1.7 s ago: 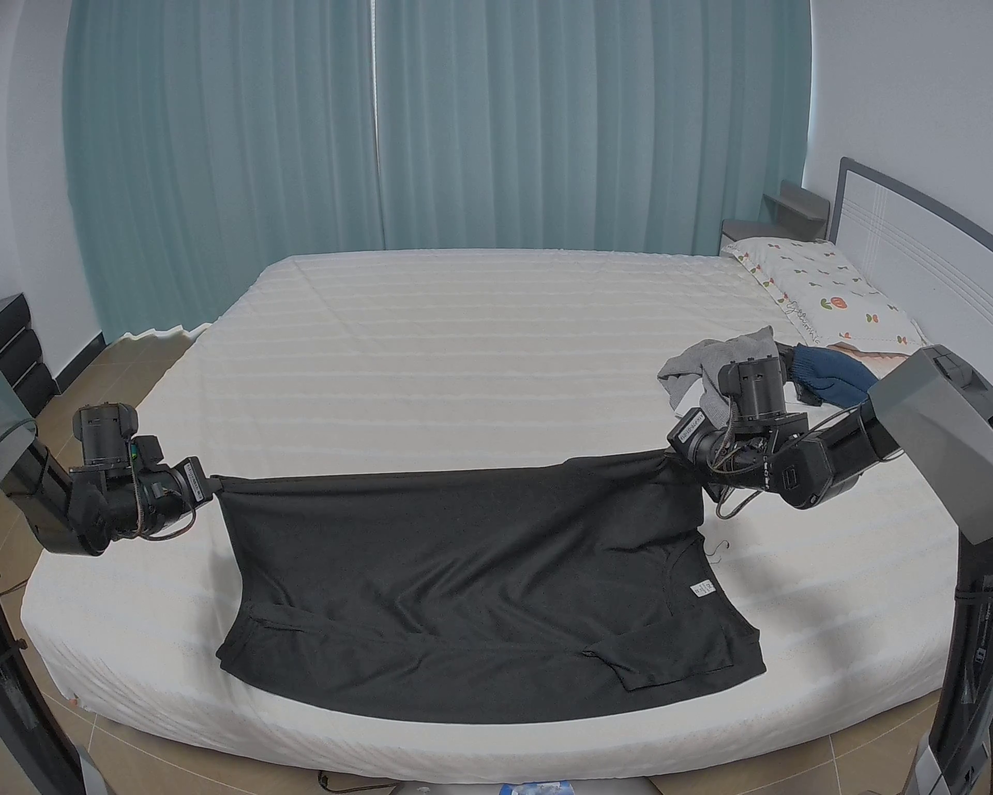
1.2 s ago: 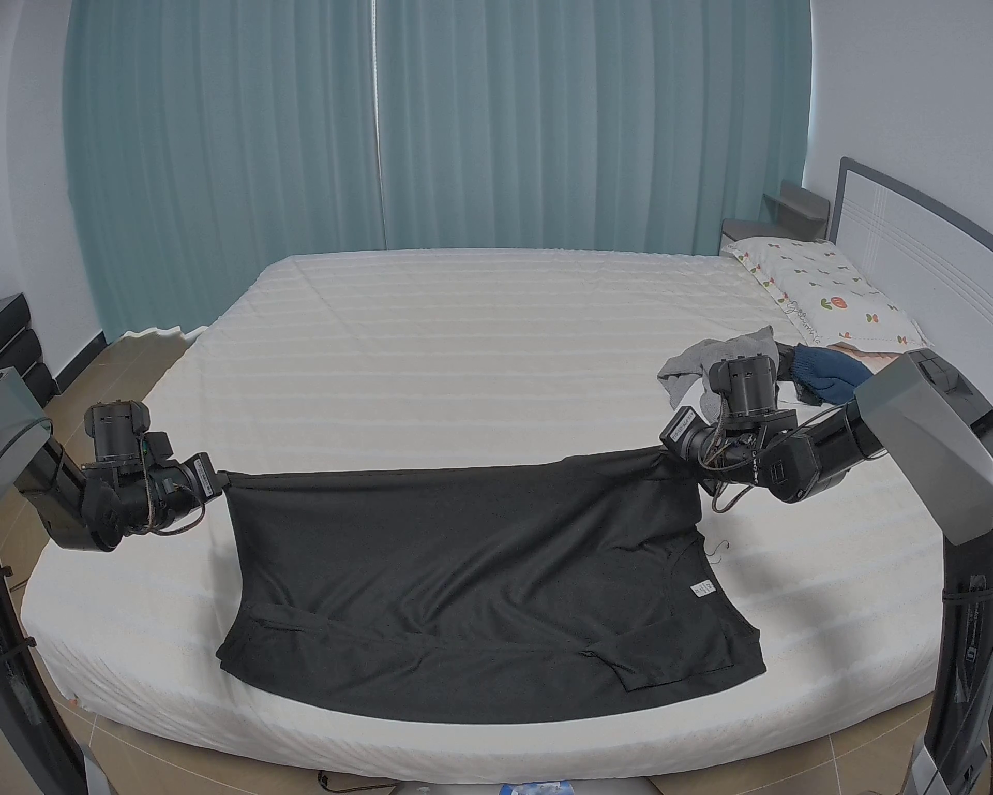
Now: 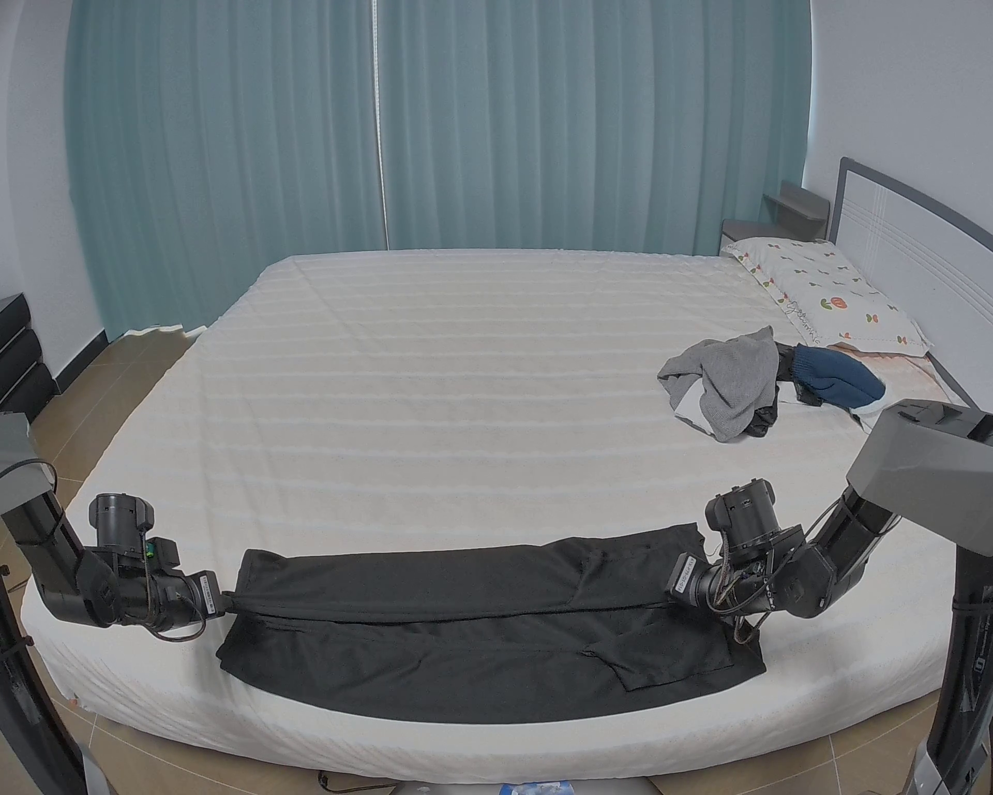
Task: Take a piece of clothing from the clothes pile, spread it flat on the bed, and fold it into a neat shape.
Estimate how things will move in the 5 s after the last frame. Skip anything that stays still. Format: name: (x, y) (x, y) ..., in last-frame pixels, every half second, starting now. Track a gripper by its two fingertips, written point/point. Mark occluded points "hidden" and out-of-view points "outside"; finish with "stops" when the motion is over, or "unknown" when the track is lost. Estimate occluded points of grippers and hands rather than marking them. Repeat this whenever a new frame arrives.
robot's left gripper: (228, 607)/(230, 606) (226, 620)/(229, 619) (200, 617)/(252, 602) (208, 569)/(251, 535) (251, 551)/(253, 549) stops
robot's right gripper: (676, 591)/(679, 592) (681, 594)/(684, 596) (665, 548)/(719, 582) (684, 530)/(730, 572) (686, 543)/(731, 584) (674, 555)/(717, 580) (672, 570)/(713, 591) (693, 593)/(696, 595) (705, 600)/(707, 601) (692, 586)/(725, 603) (710, 517)/(743, 546)

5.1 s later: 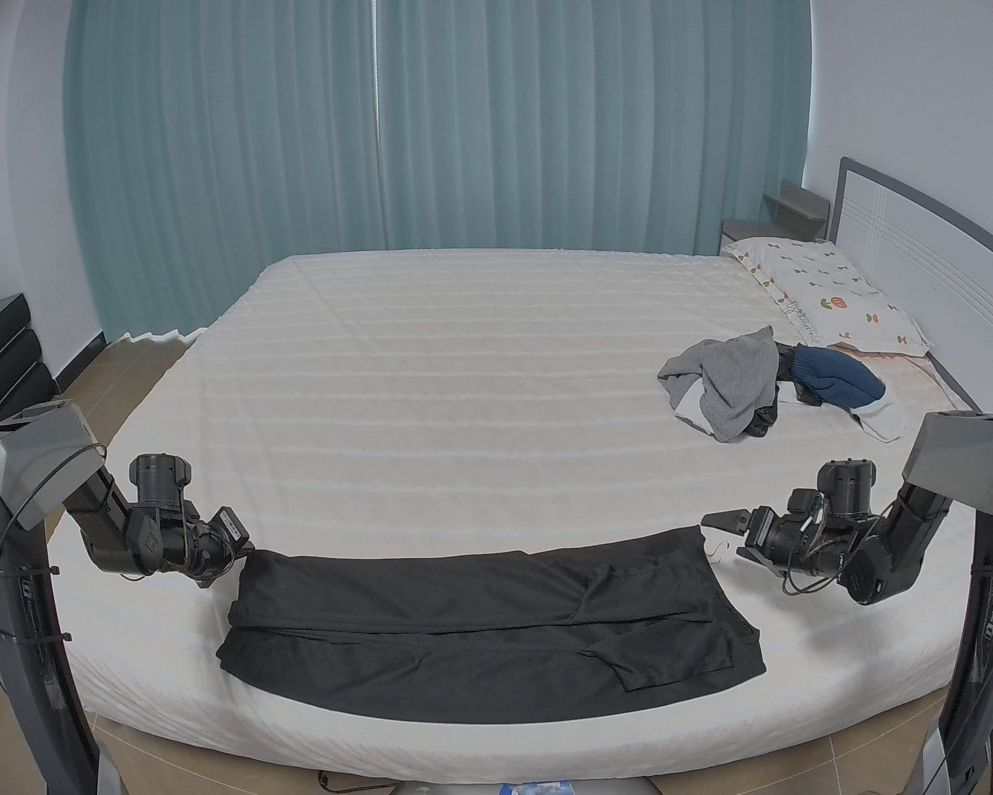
robot's left gripper: (251, 550)/(253, 548) (251, 551)/(253, 549) (248, 553)/(250, 550) (245, 554)/(247, 551) (243, 556)/(250, 547) (223, 564)/(258, 521) (219, 602)/(266, 586) (236, 612)/(284, 599) (266, 614)/(269, 614) (263, 606)/(267, 605) (263, 604)/(267, 603)
robot's right gripper: (701, 509)/(735, 539) (671, 512)/(707, 540) (692, 527)/(694, 529) (701, 519)/(704, 522) (699, 518)/(706, 525) (700, 510)/(730, 549) (712, 544)/(742, 583) stops

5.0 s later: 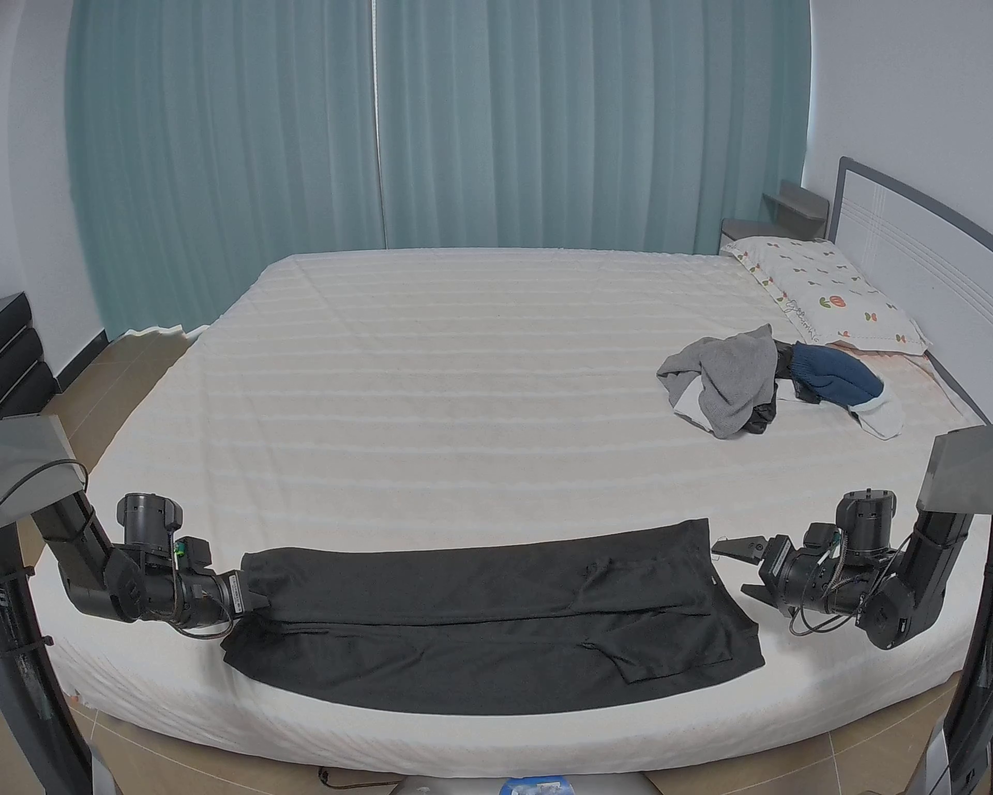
black T-shirt: (493, 623) (495, 606) (478, 606) (444, 606) (406, 607) (362, 607) (332, 611) (330, 616) (330, 616) (331, 615) (356, 616)
robot's left gripper: (263, 604)/(267, 603) (272, 579)/(276, 577) (285, 555)/(288, 553) (307, 555)/(311, 553) (351, 542)/(356, 541) (405, 546)/(411, 544) (397, 567)/(467, 543) (397, 530)/(466, 484) (397, 556)/(466, 515) (375, 567)/(452, 540) (302, 544)/(352, 483)
robot's right gripper: (718, 540)/(746, 580) (718, 540)/(746, 579) (719, 540)/(747, 579) (719, 540)/(746, 579) (718, 540)/(746, 579) (717, 541)/(745, 580) (712, 541)/(740, 580) (701, 541)/(730, 579) (693, 541)/(723, 578) (692, 544)/(722, 581) (659, 537)/(695, 572)

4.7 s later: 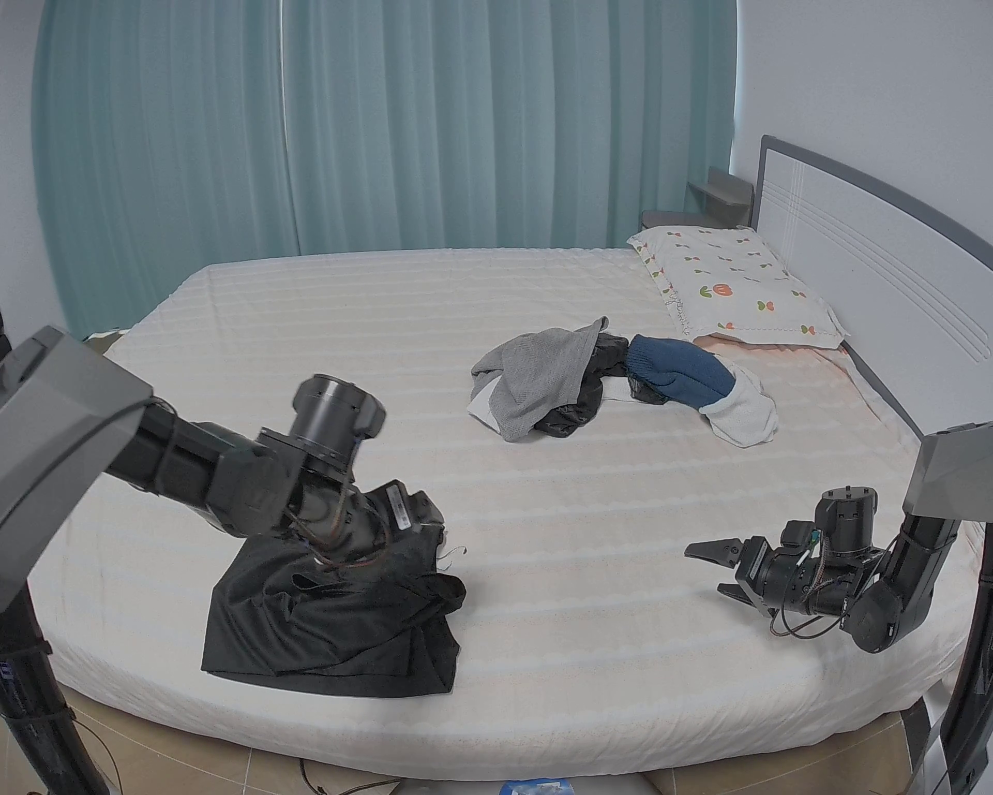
black T-shirt: (332, 615) (372, 616) (412, 617) (452, 619) (493, 624) (533, 629) (541, 630) stops
robot's left gripper: (353, 554)/(425, 517) (284, 549)/(322, 482) (260, 579)/(286, 510) (258, 612)/(282, 544) stops
robot's right gripper: (688, 542)/(719, 578) (638, 535)/(678, 569) (577, 501)/(627, 537) (523, 517)/(581, 540) (506, 540)/(567, 559) (507, 580)/(575, 581) (513, 580)/(576, 568) (514, 588)/(575, 575) (557, 593)/(617, 584) (585, 586)/(643, 580) (518, 578)/(581, 570)

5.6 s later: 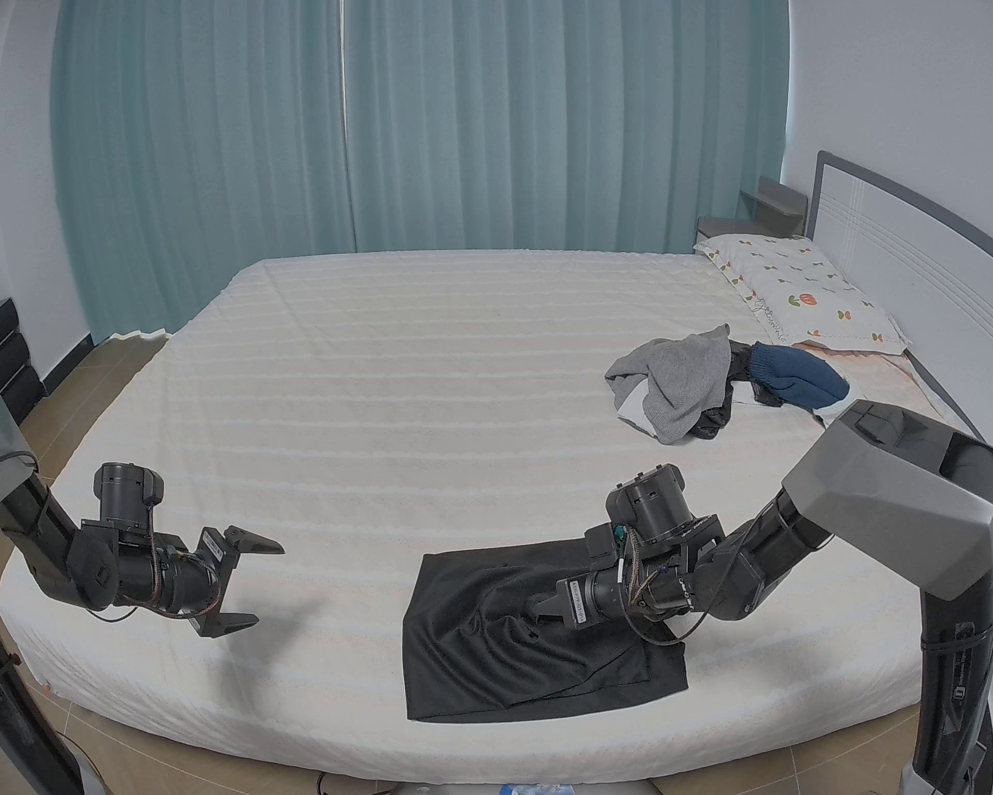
robot's right gripper: (544, 598)/(553, 595) (575, 586)/(578, 585) (581, 600)/(614, 590) (572, 622)/(621, 604) (626, 635)/(629, 633) (617, 622)/(662, 602) (599, 617)/(642, 593) (632, 625)/(635, 623) (649, 641)/(657, 636) (581, 598)/(635, 597) (509, 587)/(572, 604)

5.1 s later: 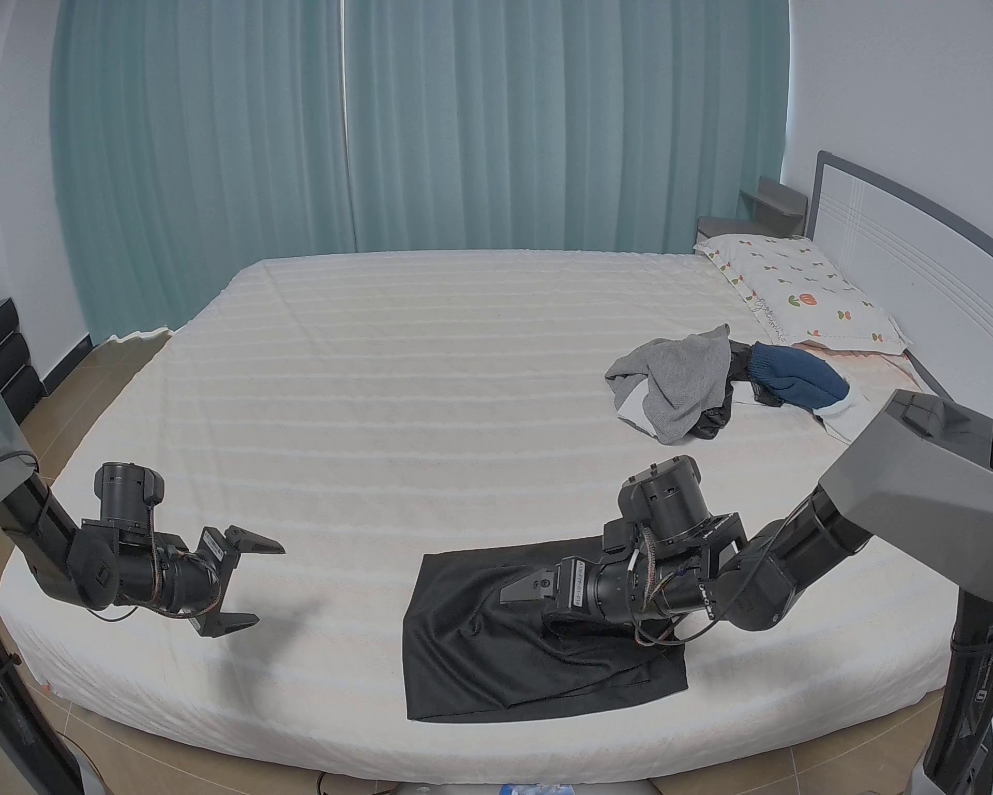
robot's left gripper: (257, 618)/(282, 551) (257, 618)/(281, 552) (257, 617)/(282, 551) (257, 618)/(282, 551) (257, 618)/(282, 552) (257, 618)/(282, 552) (257, 618)/(282, 552) (257, 618)/(282, 552) (257, 619)/(282, 553) (258, 618)/(283, 552) (314, 598)/(354, 540)
robot's right gripper: (503, 585)/(567, 604) (502, 596)/(567, 615) (509, 603)/(576, 621) (513, 607)/(582, 623) (515, 585)/(582, 601) (557, 604)/(561, 605) (630, 587)/(634, 587) (650, 572)/(654, 573) (630, 566)/(684, 583) (625, 601)/(651, 609) (657, 590)/(659, 591)

